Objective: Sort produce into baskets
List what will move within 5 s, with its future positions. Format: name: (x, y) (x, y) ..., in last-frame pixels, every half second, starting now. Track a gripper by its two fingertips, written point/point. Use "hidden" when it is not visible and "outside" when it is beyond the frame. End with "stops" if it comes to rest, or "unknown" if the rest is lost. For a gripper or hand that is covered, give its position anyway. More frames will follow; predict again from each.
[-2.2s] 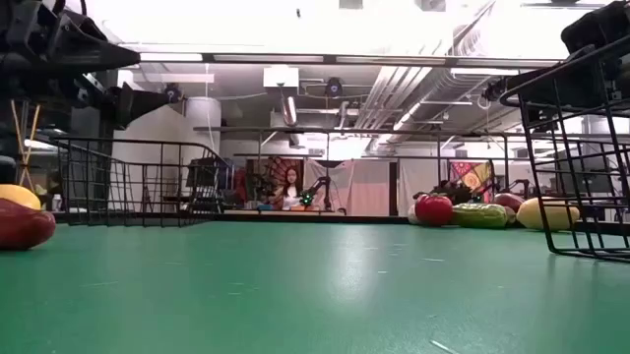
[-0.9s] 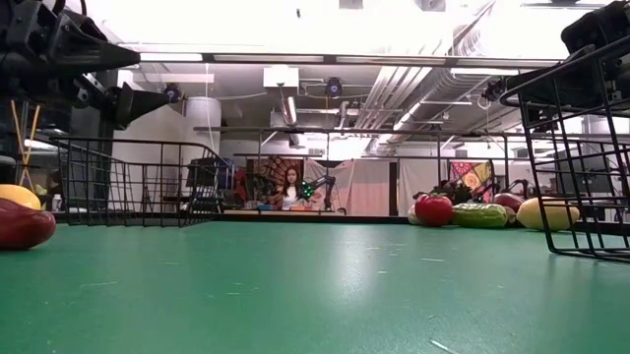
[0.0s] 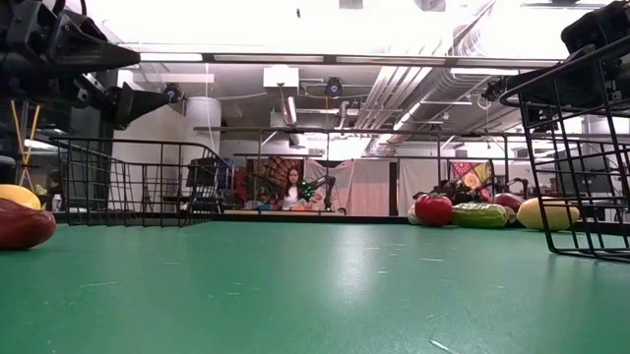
red and green oblong vegetable: (16, 225) (16, 225) (16, 225) (16, 225) (16, 225) (16, 225) (16, 225) (15, 225) (15, 226) (93, 100) (156, 89)
robot's left gripper: (170, 101)/(143, 63) (169, 83)/(146, 17) (218, 65)/(210, 4) (269, 55)/outside (242, 20)/outside (69, 124)/outside (48, 155)/outside (43, 199)/outside (18, 244)/outside (111, 119)/(99, 112) (155, 101)/(160, 102)

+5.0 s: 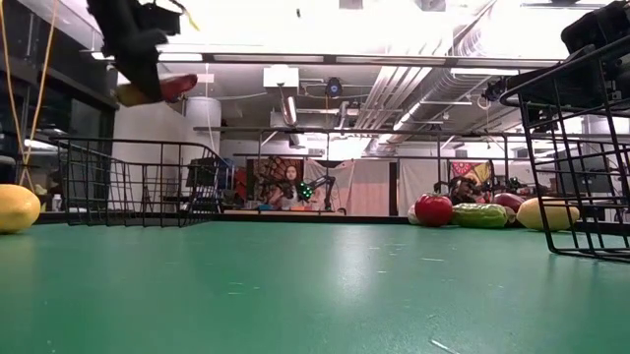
red and green oblong vegetable: (156, 89) (177, 210) (182, 211) stops
robot's left gripper: (155, 101)/(160, 102) (162, 123)/(177, 121) (245, 30)/outside (251, 15)/outside (246, 19)/outside (235, 17)/outside (214, 19)/outside (211, 30)/(220, 2) (210, 34)/(220, 4) (214, 45)/(226, 18) (222, 35)/(232, 4)
robot's right gripper: (511, 86)/(511, 86) (511, 86)/(511, 86) (507, 87)/(507, 87) (495, 79)/(495, 79) (505, 13)/(505, 13) (460, 77)/(463, 79) (517, 155)/(534, 153) (543, 200)/(554, 190) (538, 220)/(547, 210) (535, 221)/(544, 213) (530, 222)/(542, 214)

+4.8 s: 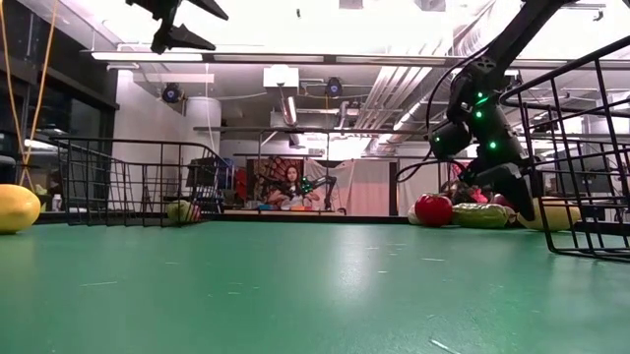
pale yellow mango: (548, 213) (544, 213) (542, 212) (548, 211) (551, 213) (554, 214) (553, 213) (549, 210) (536, 180) (512, 88) hidden
robot's left gripper: (216, 49)/(229, 22) outside outside outside outside outside (233, 11)/outside (233, 12)/outside (232, 16)/outside (230, 27)/outside (234, 32)/outside
robot's right gripper: (533, 221)/(545, 214) (524, 223)/(540, 218) (519, 224)/(535, 219) (514, 229)/(529, 223) (517, 227)/(527, 224) (512, 204)/(527, 195) (529, 204)/(559, 200) (563, 241)/(598, 236) (517, 209)/(539, 209) (536, 64)/(539, 98) outside

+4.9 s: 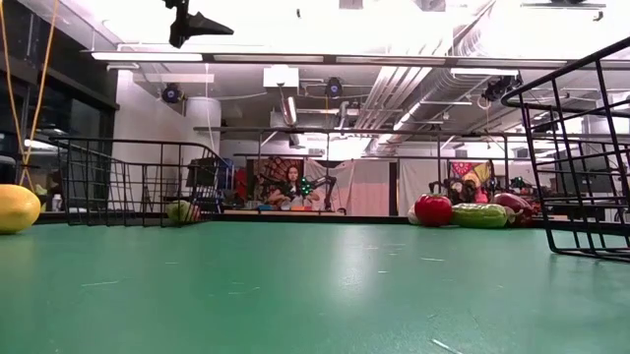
pale yellow mango: hidden (606, 32) (618, 166) (617, 218) (610, 216) (602, 213) (598, 211) (598, 211) (598, 211) (606, 211) (619, 208)
yellow lemon: (14, 208) (14, 208) (14, 208) (14, 208) (14, 208) (14, 208) (32, 196) (62, 175) (132, 89) (182, 17) (228, 6)
black wire basket: (581, 157) (581, 157) (581, 157) (577, 157) (570, 155) (564, 154) (561, 153) (561, 153) (561, 153) (569, 155) (585, 159)
robot's left gripper: (235, 33)/outside (210, 46)/(207, 7) (211, 24)/outside (190, 43)/outside (25, 148)/outside (24, 192)/outside (20, 208)/outside (17, 207)/outside (160, 107)/(150, 98) (186, 39)/(184, 23) (239, 20)/(236, 1)
robot's right gripper: outside outside outside outside outside/(620, 115) (571, 77)/(573, 112) (616, 51)/(612, 103) outside/(613, 16) (441, 2)/(449, 42) (444, 115)/(445, 118) (442, 90)/(442, 91)

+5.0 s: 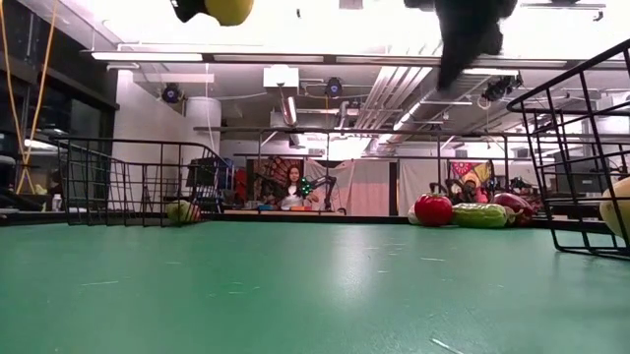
yellow lemon: (228, 6) hidden (589, 2) hidden hidden hidden hidden hidden hidden hidden hidden
robot's left gripper: (239, 20)/(236, 1) outside outside (478, 34)/outside (232, 88)/(234, 47) outside outside outside outside (121, 104)/(132, 82) (379, 45)/(396, 6)
robot's right gripper: (442, 90)/(442, 91) outside outside outside outside outside outside outside outside outside outside

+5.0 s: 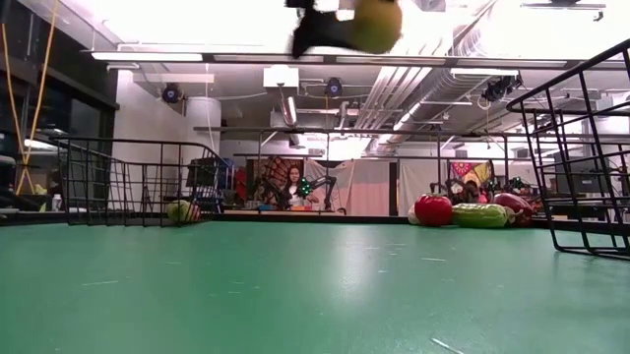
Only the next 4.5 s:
orange-yellow mango: (376, 24) (547, 160) (612, 209) stops
robot's left gripper: (379, 45)/(396, 6) (565, 26)/outside (432, 88)/(458, 54) (309, 62)/(328, 19) (251, 24)/outside (250, 41)/(263, 12) (251, 44)/(265, 15) (249, 46)/(263, 19) stops
robot's right gripper: outside outside outside (447, 75)/(467, 80) (425, 177)/(459, 179) (416, 186)/(457, 188) (416, 191)/(457, 194) (412, 150)/(452, 155) (421, 178)/(466, 187) (412, 194)/(453, 205)

